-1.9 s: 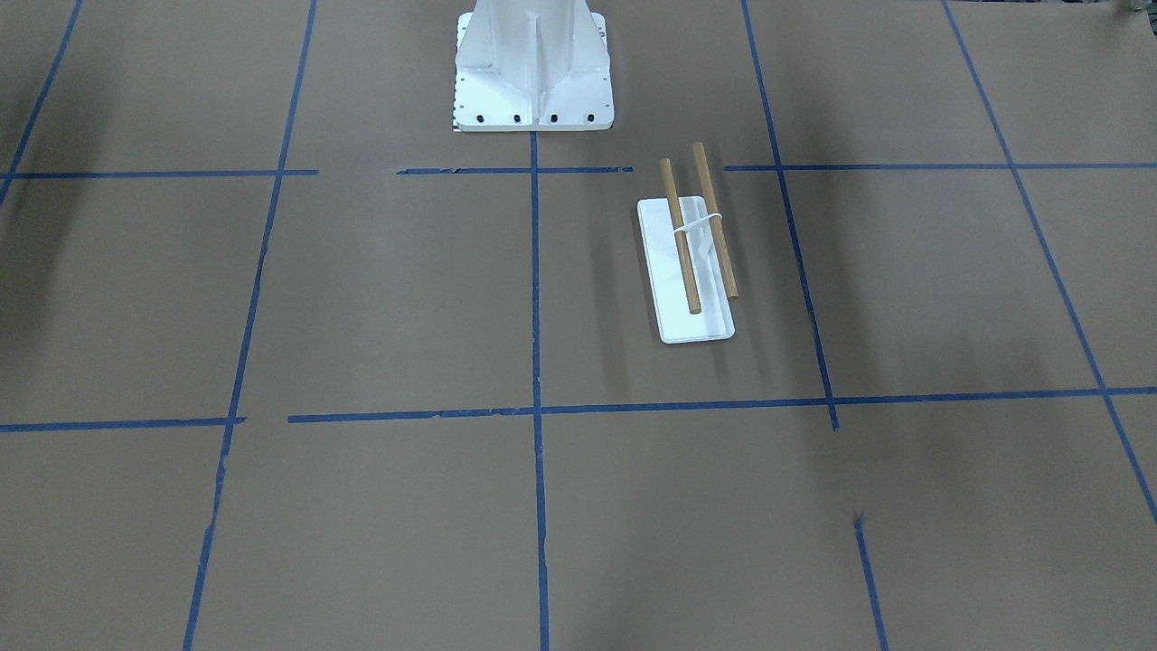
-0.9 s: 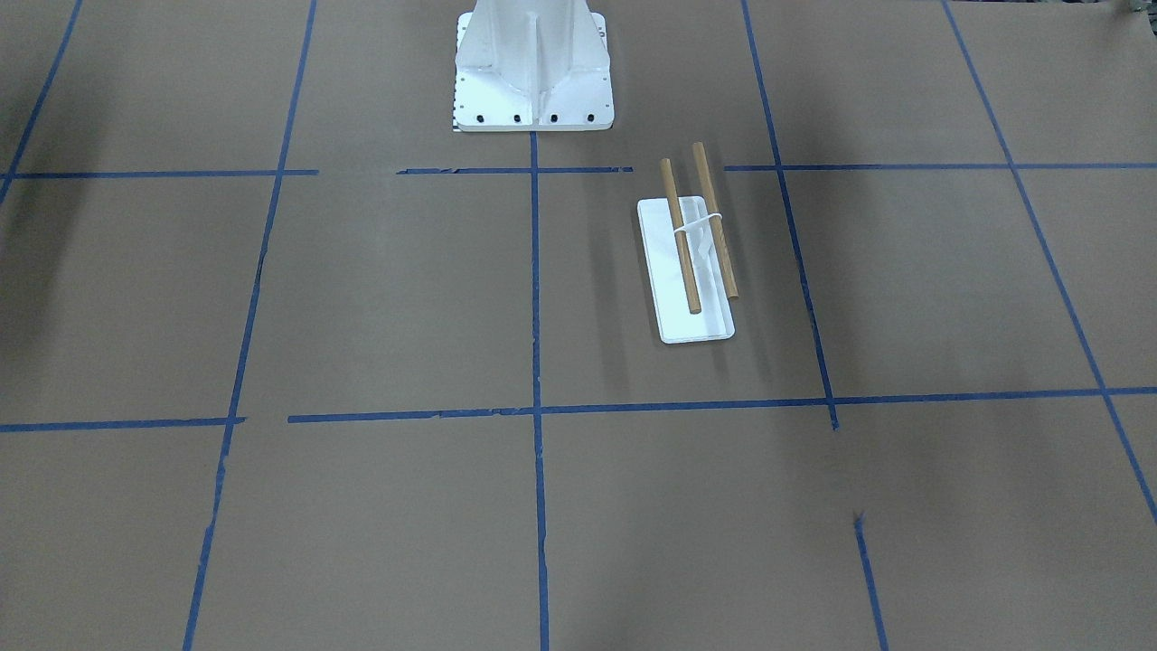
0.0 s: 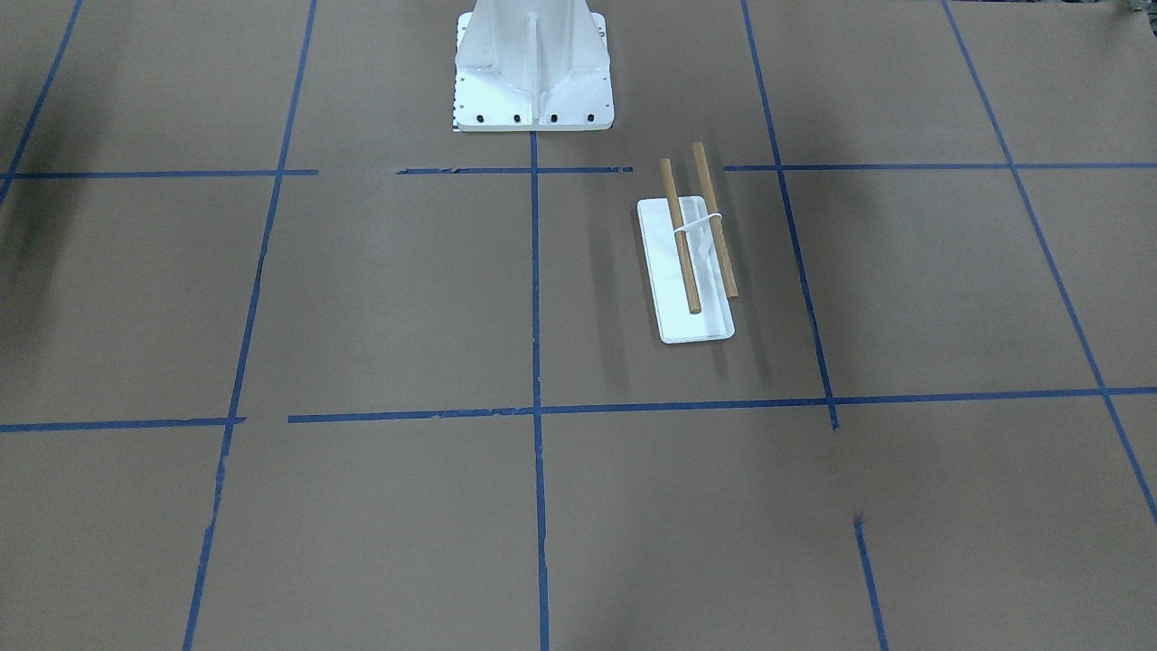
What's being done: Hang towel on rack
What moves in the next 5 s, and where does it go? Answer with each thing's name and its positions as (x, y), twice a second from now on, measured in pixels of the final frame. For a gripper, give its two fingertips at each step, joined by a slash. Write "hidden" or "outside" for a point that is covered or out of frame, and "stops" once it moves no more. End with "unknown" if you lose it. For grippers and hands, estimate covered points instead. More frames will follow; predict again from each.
purple towel: hidden hidden hidden hidden hidden hidden hidden hidden (7, 284) (38, 309) (204, 284)
robot's left gripper: outside outside outside outside outside outside outside outside outside (1086, 265)/(1009, 224) (815, 247)/(757, 211)
robot's right gripper: outside outside outside outside outside outside outside outside outside outside (197, 220)/(195, 221)

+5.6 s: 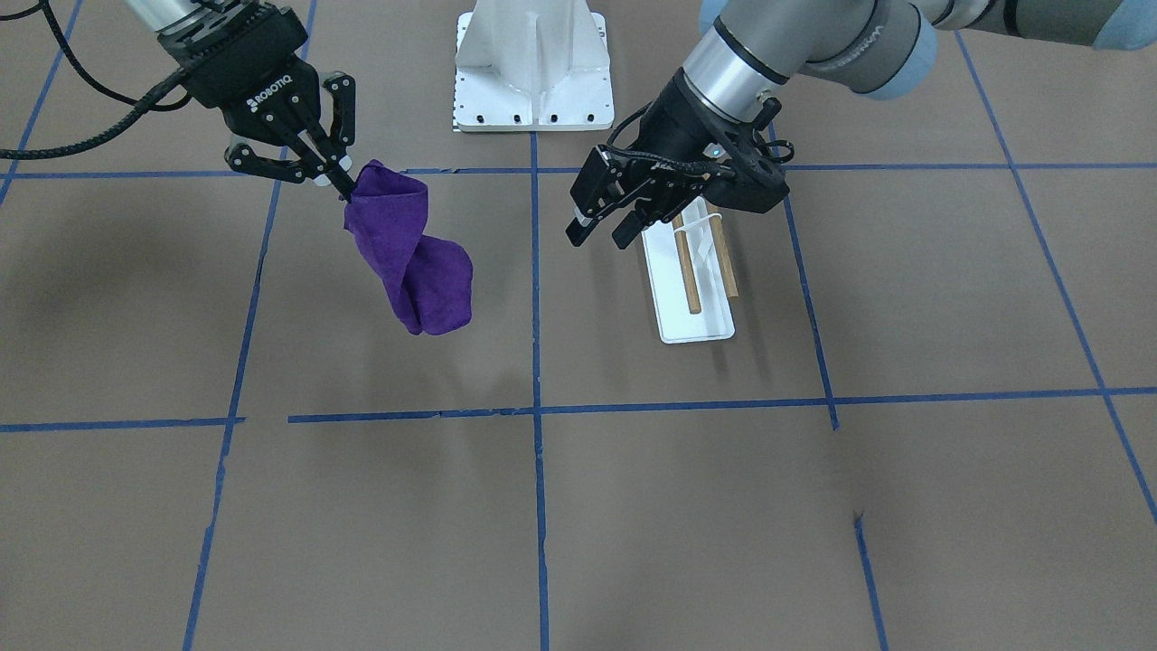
purple towel: (409, 253) (426, 235) (443, 217) (452, 208) (447, 213) (442, 218) (456, 210) (485, 192) (494, 194) stops
robot's left gripper: (617, 244)/(574, 240) (557, 240)/(515, 243) (529, 248)/(485, 254) (534, 245)/(489, 252) (527, 231)/(483, 239) (518, 223)/(475, 230) (552, 246)/(506, 252) (564, 254)/(516, 260) (547, 241)/(496, 246) (537, 238)/(498, 241) (513, 235)/(512, 235)
robot's right gripper: (355, 196)/(354, 197) (405, 159)/(404, 160) (423, 144)/(422, 145) (423, 146)/(422, 147) (412, 160)/(411, 161) (410, 165)/(409, 166) (436, 147)/(435, 148) (472, 135)/(471, 135) (487, 131)/(486, 132) stops

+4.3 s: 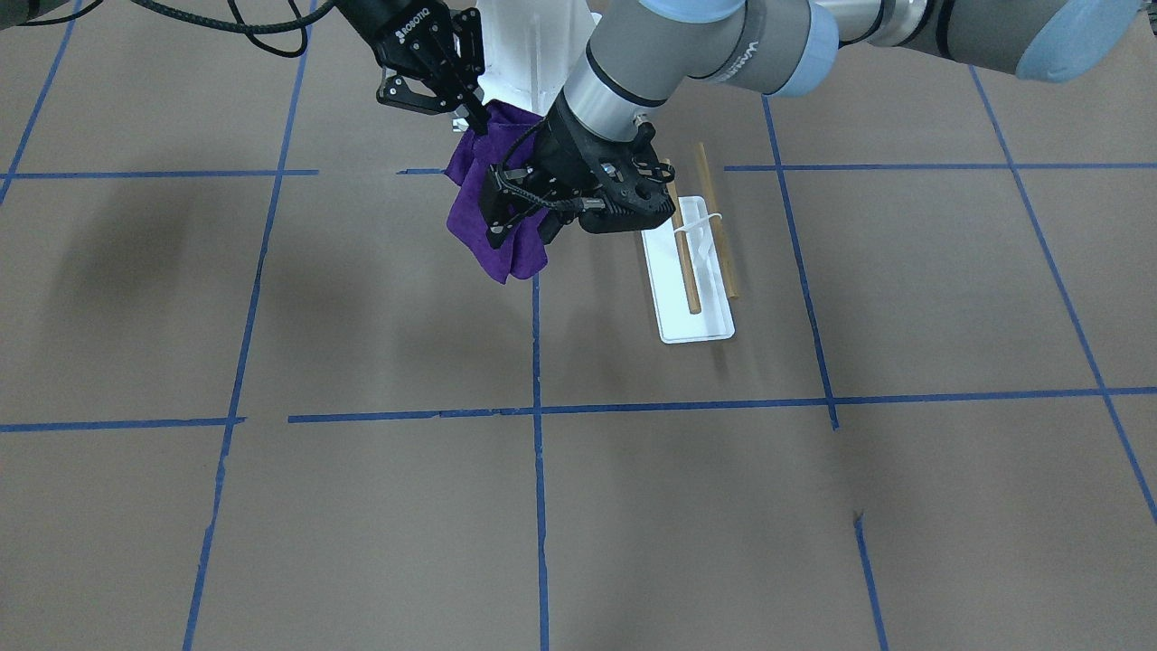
purple towel: (499, 195) (500, 195) (501, 195) (534, 279) (589, 290) (646, 279) (692, 271) stops
robot's left gripper: (541, 237)/(494, 241) (518, 237)/(509, 237) (513, 235)/(512, 235) (521, 238)/(520, 238) (565, 249)/(564, 249) (669, 241)/(668, 240) (742, 217)/(741, 216) (772, 209)/(771, 209) (786, 213)/(781, 211) (856, 227)/(800, 210) (1040, 232)/(973, 225)
robot's right gripper: (489, 130)/(488, 131) (492, 130)/(491, 131) (493, 131)/(492, 132) (500, 116)/(470, 149) (451, 128)/(395, 183) (292, 212)/(216, 254) (88, 257)/outside outside outside outside outside

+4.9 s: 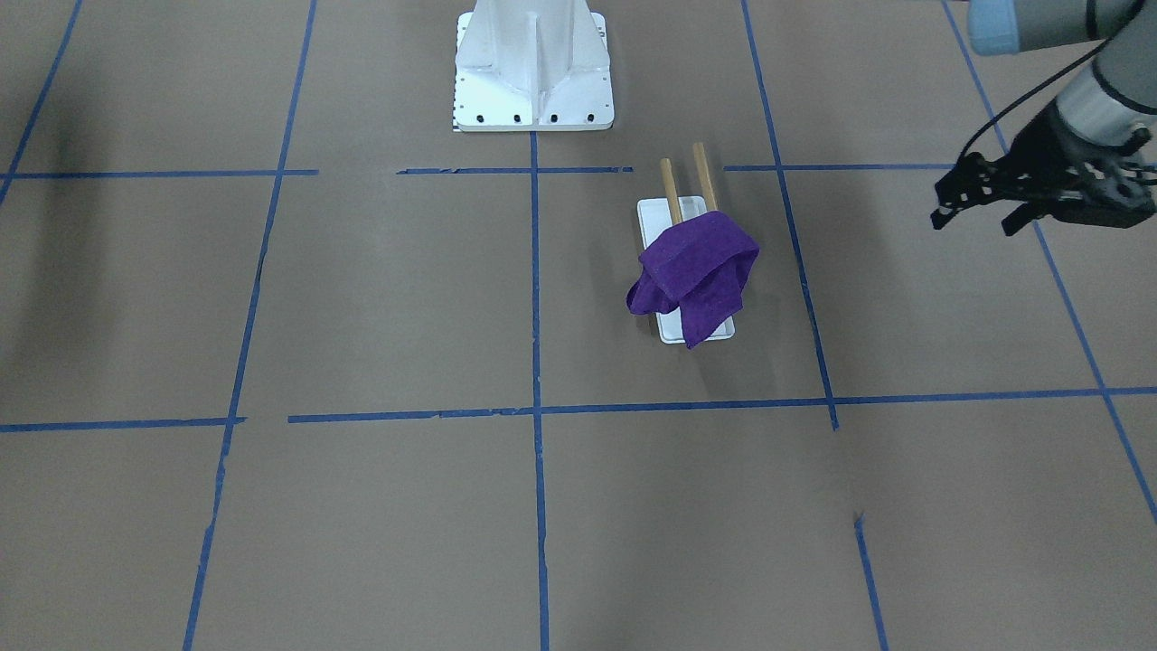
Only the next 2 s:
robot's left gripper: (998, 231)/(932, 224) outside/(1096, 225) outside/(1137, 222) outside outside

